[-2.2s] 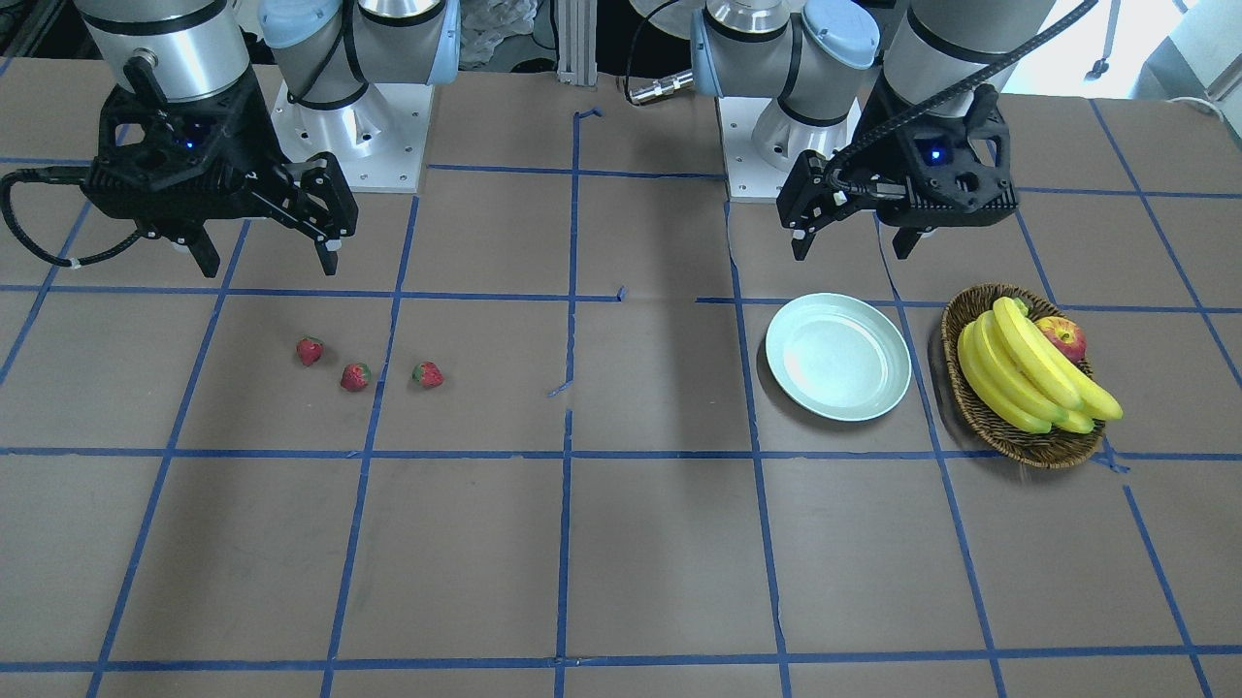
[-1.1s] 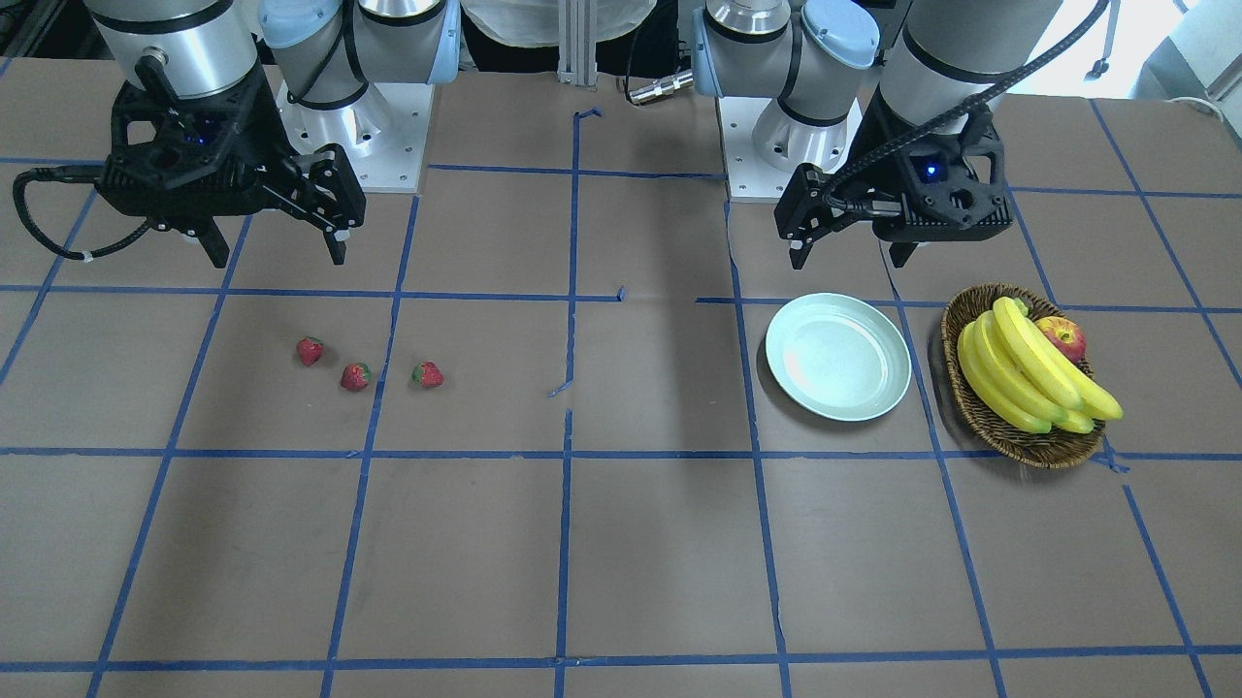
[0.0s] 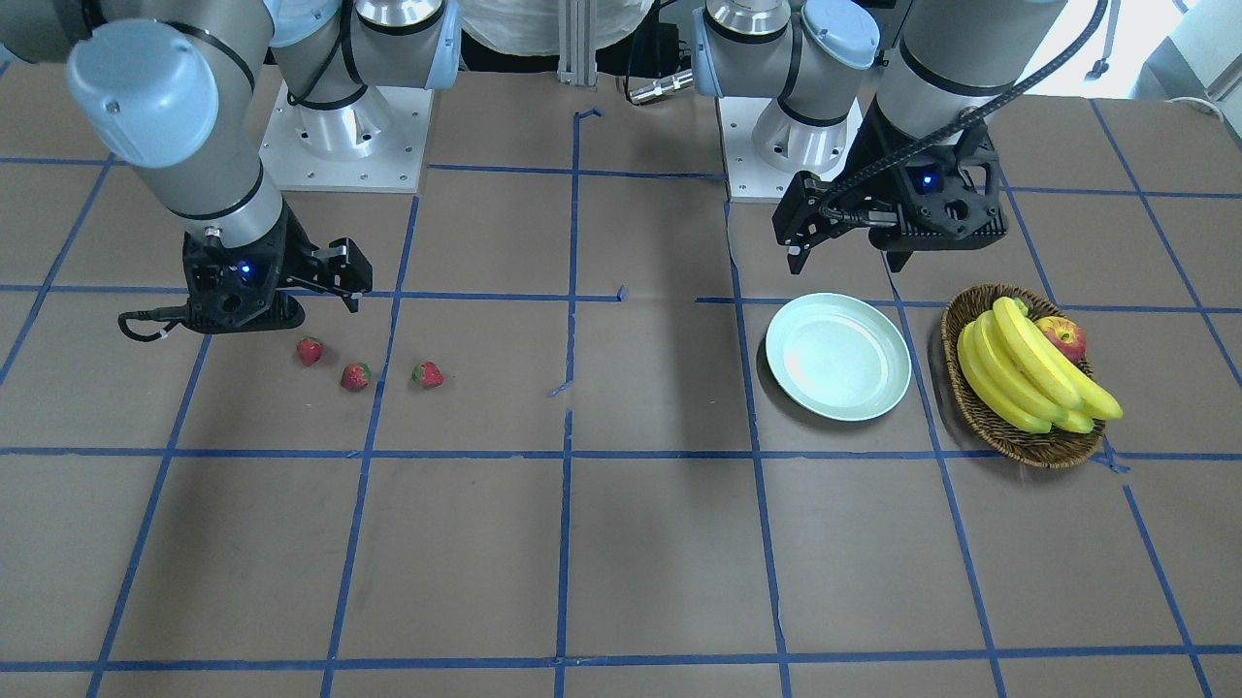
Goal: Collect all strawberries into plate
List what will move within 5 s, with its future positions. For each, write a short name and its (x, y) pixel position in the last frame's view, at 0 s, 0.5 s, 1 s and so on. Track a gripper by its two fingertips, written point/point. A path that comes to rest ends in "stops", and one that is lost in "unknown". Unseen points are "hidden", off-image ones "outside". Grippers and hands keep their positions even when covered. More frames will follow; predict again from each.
red strawberry: (310, 351) (310, 351) (310, 351) (310, 351) hidden hidden hidden hidden hidden (613, 372) (613, 372)
robot's right gripper: (352, 304)/(266, 311) (338, 328)/(267, 342) (349, 340)/(283, 355) (338, 348)/(293, 357) (321, 365)/(296, 368) (442, 363)/(416, 364) (595, 367)/(571, 366) (632, 367)/(598, 366) (576, 378)/(506, 381) (415, 381)/(342, 384) (380, 363)/(312, 366)

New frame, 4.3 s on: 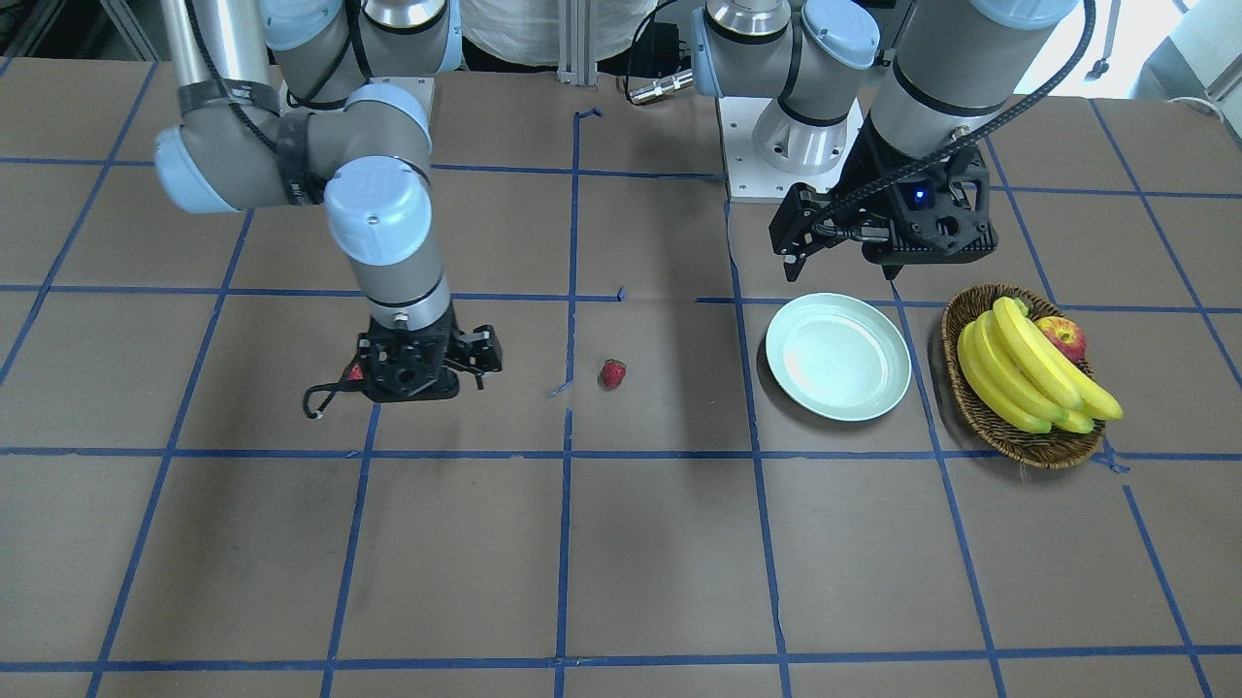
red strawberry: (355, 376) (355, 376) (355, 376) (355, 376) (355, 376) hidden hidden hidden hidden hidden (662, 384)
robot's right gripper: (482, 383)/(410, 388) (380, 369)/(310, 372) (380, 362)/(316, 366) (381, 367)/(325, 370) (369, 374)/(339, 376) (406, 390)/(378, 391) (577, 358)/(550, 356) (683, 376)/(658, 372) (681, 373)/(657, 369) (690, 357)/(636, 354) (561, 348)/(491, 348)

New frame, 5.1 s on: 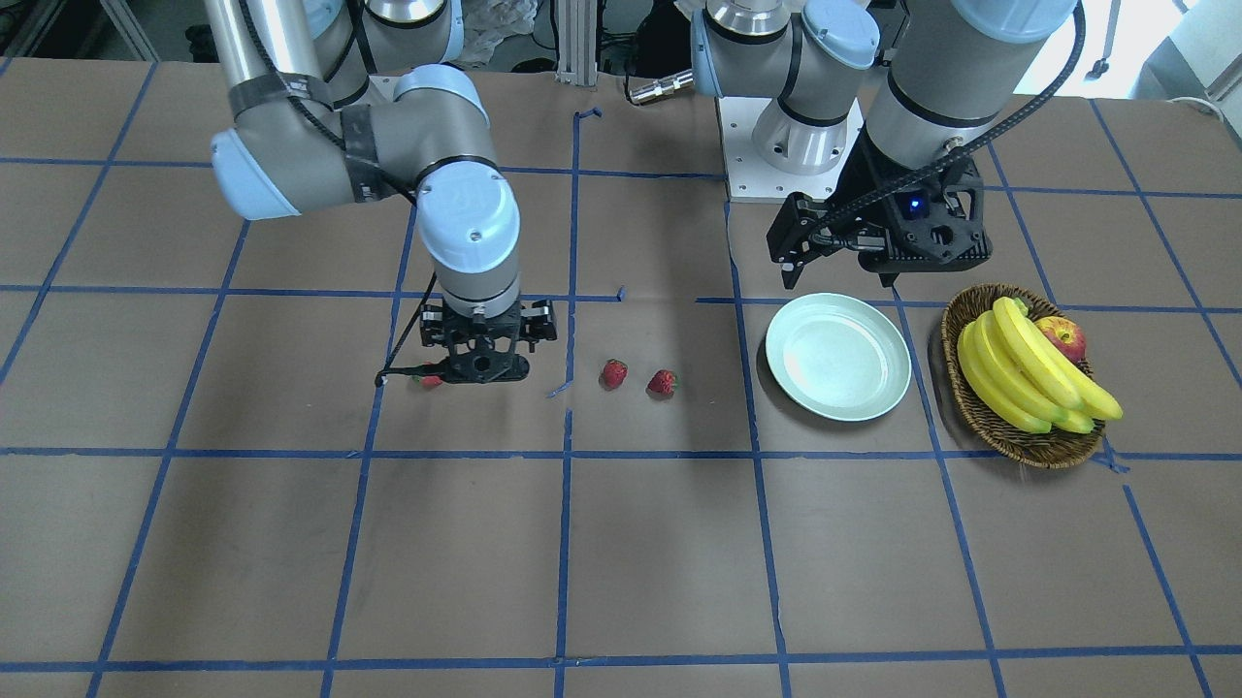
red strawberry: (427, 374) hidden hidden hidden hidden hidden hidden hidden hidden hidden (633, 411)
robot's right gripper: (534, 345)/(463, 348) (468, 356)/(400, 364) (458, 359)/(401, 366) (451, 364)/(409, 370) (442, 375)/(418, 377) (500, 384)/(475, 385) (621, 386)/(598, 385) (647, 400)/(623, 398) (660, 402)/(599, 400) (499, 387)/(424, 390) (341, 327)/(250, 333)

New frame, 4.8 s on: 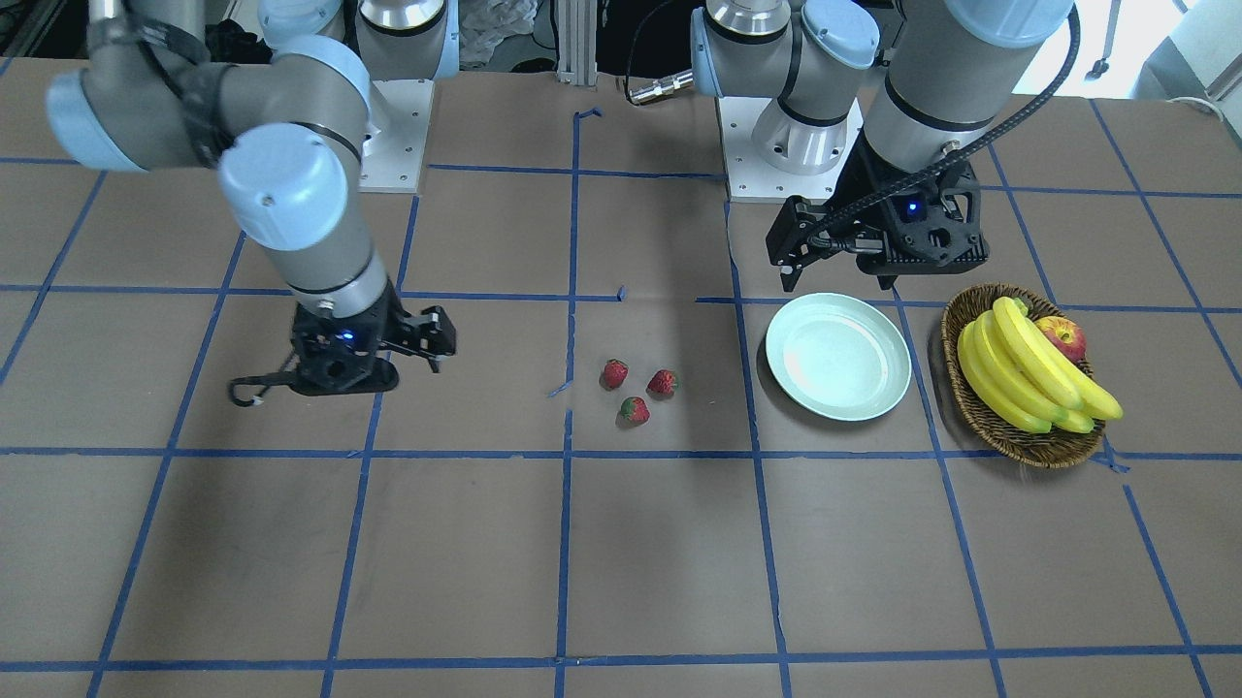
robot's left gripper: (878, 284)/(790, 286) (876, 284)/(789, 287) (875, 284)/(788, 287) (874, 283)/(787, 286) (873, 282)/(786, 284) (871, 281)/(784, 284) (819, 320)/(737, 322) (753, 380)/(682, 379) (690, 416)/(628, 415) (657, 422)/(605, 422) (659, 420)/(615, 421)
robot's right gripper: (378, 346)/(294, 353) (294, 249)/(187, 253) (288, 256)/(172, 258) (343, 256)/(236, 258) (346, 275)/(240, 272) (345, 279)/(240, 275) (350, 281)/(246, 278) (355, 284)/(253, 280) stops

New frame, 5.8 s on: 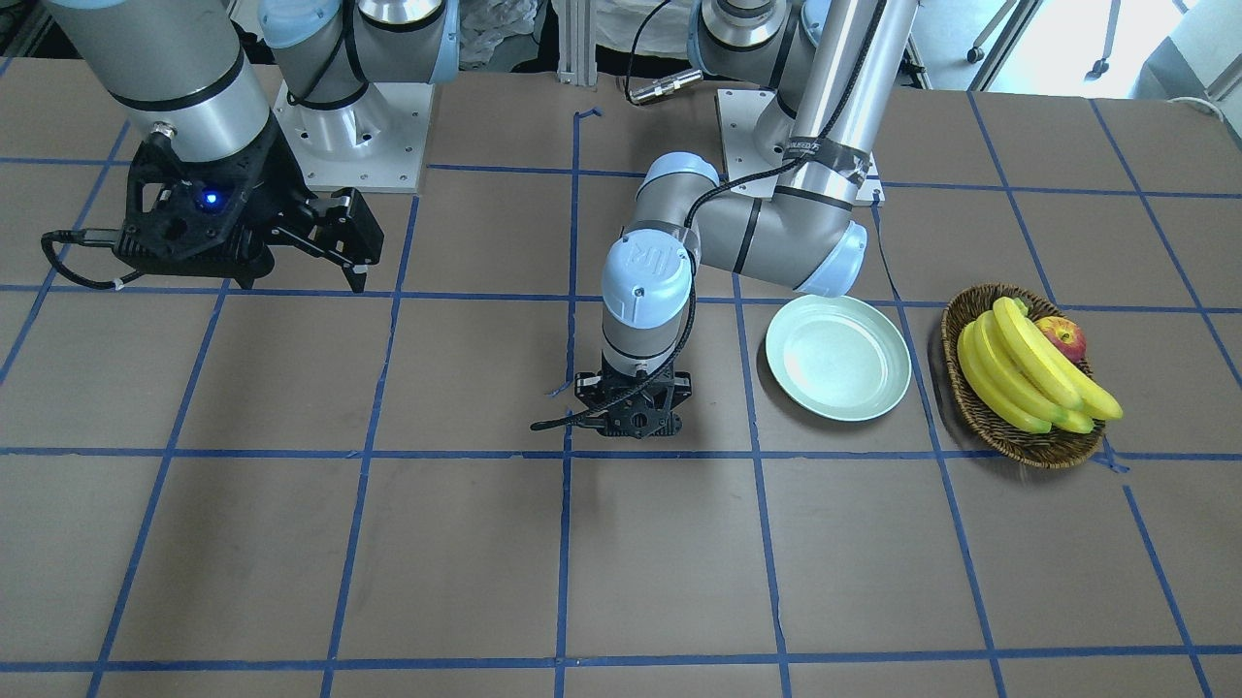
robot's left gripper: (643, 417)/(617, 417) (675, 415)/(647, 416) (772, 376)/(745, 376) (832, 370)/(806, 369) (835, 379)/(782, 378) (749, 374)/(684, 382) (711, 376)/(651, 389) (697, 391)/(646, 400) (685, 386)/(644, 392) (680, 390)/(653, 395) (763, 396)/(734, 400)

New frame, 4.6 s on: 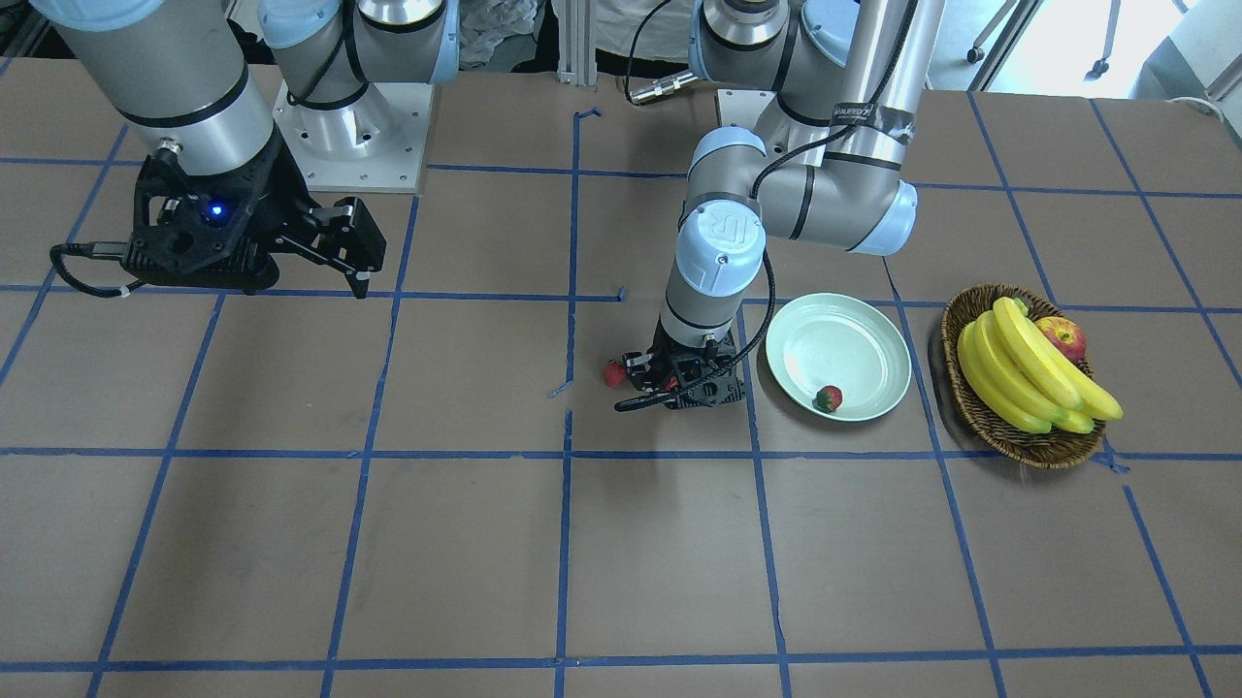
red strawberry: (668, 380) hidden hidden hidden (809, 363) (809, 363) (809, 363) (809, 363) (809, 363) (809, 363) hidden
robot's left gripper: (683, 391)/(656, 395) (774, 397)/(746, 401) (846, 393)/(816, 395) (849, 375)/(798, 378) (789, 360)/(726, 367) (692, 360)/(632, 371) (654, 379)/(600, 390) (637, 380)/(592, 390) (623, 373)/(604, 377) (654, 390)/(634, 394) (778, 402)/(758, 403)

